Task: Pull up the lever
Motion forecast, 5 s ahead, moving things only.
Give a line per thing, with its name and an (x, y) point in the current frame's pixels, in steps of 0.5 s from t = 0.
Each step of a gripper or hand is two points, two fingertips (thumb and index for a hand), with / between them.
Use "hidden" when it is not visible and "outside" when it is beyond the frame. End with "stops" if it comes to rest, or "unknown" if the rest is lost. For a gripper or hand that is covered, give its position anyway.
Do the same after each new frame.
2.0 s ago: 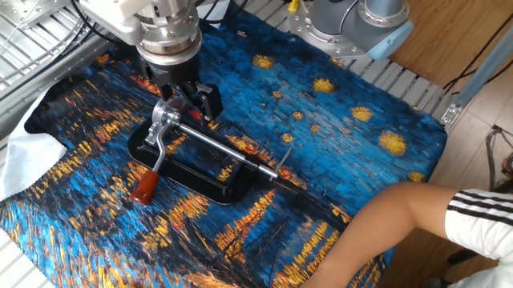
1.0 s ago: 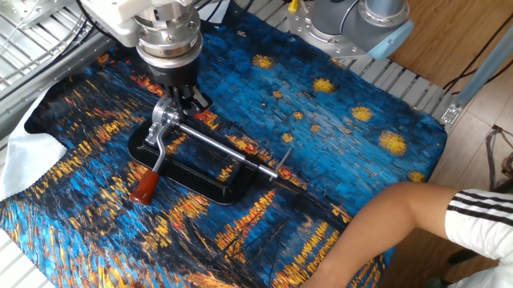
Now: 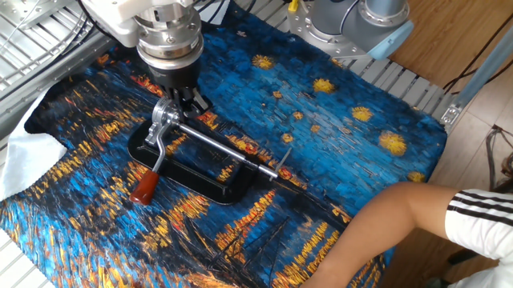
gripper: (187, 116)/(187, 116) (188, 118)/(187, 117) (187, 118)/(186, 118) (187, 119)/(185, 117) (197, 122)/(180, 112) (191, 138)/(164, 126) (184, 150)/(147, 136) (181, 157)/(143, 145) (180, 158)/(144, 146) (180, 157)/(147, 145) (177, 166)/(146, 151)

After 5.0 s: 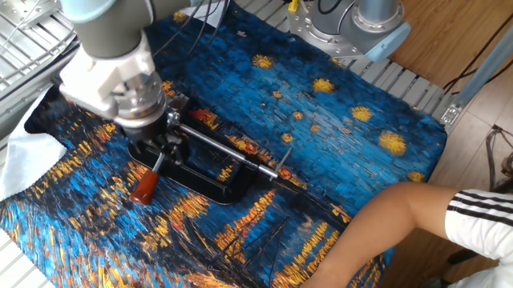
metal lever with red handle: (151, 174) (151, 174) (151, 174) (151, 174) (151, 174) (151, 174) (151, 174) (150, 170) (150, 165) (150, 157) (150, 149)
human hand: outside outside (277, 286)/(269, 282) (268, 276)/(260, 267) (248, 247)/(236, 230) (227, 218)/(212, 193) stops
gripper: (178, 164)/(146, 150) (169, 180)/(140, 165) (165, 189)/(139, 176) (163, 190)/(141, 179) (160, 187)/(144, 179) (158, 185)/(148, 179) (157, 182)/(149, 178) (156, 177)/(149, 173) (156, 168)/(150, 164) (157, 156)/(154, 154) (161, 145)/(158, 143)

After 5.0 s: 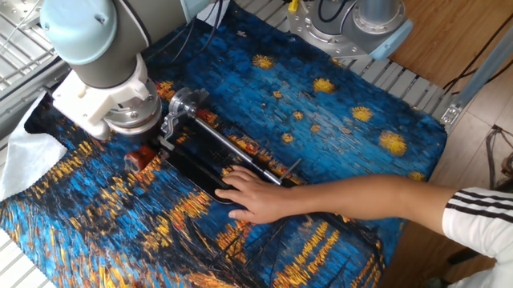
gripper: (161, 145)/(158, 143) (166, 137)/(162, 134) (173, 142)/(158, 132) (176, 141)/(161, 132) (178, 130)/(170, 125) (187, 125)/(187, 125) (189, 141)/(188, 140) (181, 145)/(181, 145) (179, 143)/(179, 142) (166, 155)/(166, 155) (156, 177)/(156, 177)

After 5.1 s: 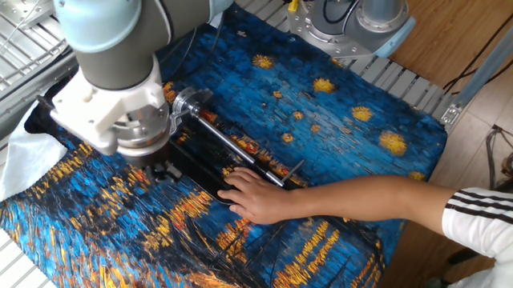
metal lever with red handle: (153, 144) (153, 144) (153, 144) (153, 144) (153, 144) (153, 144) (154, 143) (155, 140) (157, 135) (158, 128) (160, 121)
gripper: (158, 180)/(157, 179) (153, 184)/(153, 184) (130, 190)/(130, 189) (121, 191)/(121, 191) (126, 186)/(126, 186) (134, 178)/(133, 178) (143, 170)/(143, 170) (145, 162)/(144, 161) (146, 153)/(146, 153) (149, 142)/(149, 142) (152, 130)/(152, 130)

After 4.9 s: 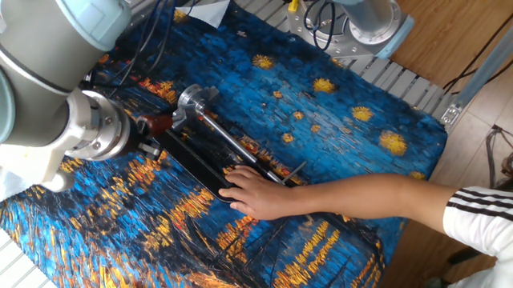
metal lever with red handle: (159, 123) (163, 113) (168, 102) (173, 93) (174, 92) (172, 96) (172, 96) (172, 96) (172, 96) (173, 94) (176, 90)
gripper: (151, 135)/(151, 135) (155, 120)/(155, 120) (159, 105)/(159, 105) (165, 90)/(164, 90) (166, 95)/(165, 95) (154, 146)/(154, 146) (149, 166)/(149, 166) (157, 151)/(157, 151) (161, 127)/(160, 126) (165, 108)/(164, 107) (168, 94)/(168, 93)

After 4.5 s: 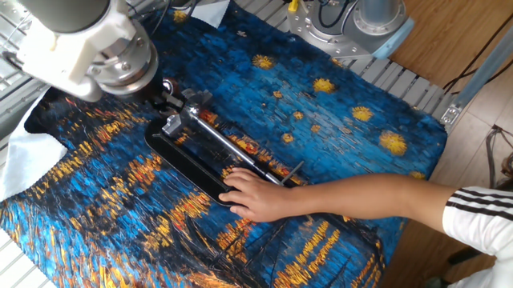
metal lever with red handle: (173, 94) (176, 90) (180, 86) (178, 87) (176, 88) (174, 89) (183, 83) (194, 76) (198, 73) stops
gripper: (165, 105)/(165, 105) (169, 93)/(168, 92) (171, 89)/(171, 89) (162, 102)/(162, 101) (161, 113)/(160, 113) (166, 94)/(166, 94) (174, 77)/(173, 77) (180, 69)/(179, 69) (182, 67)/(182, 67) (177, 71)/(177, 71) (191, 79)/(190, 78)

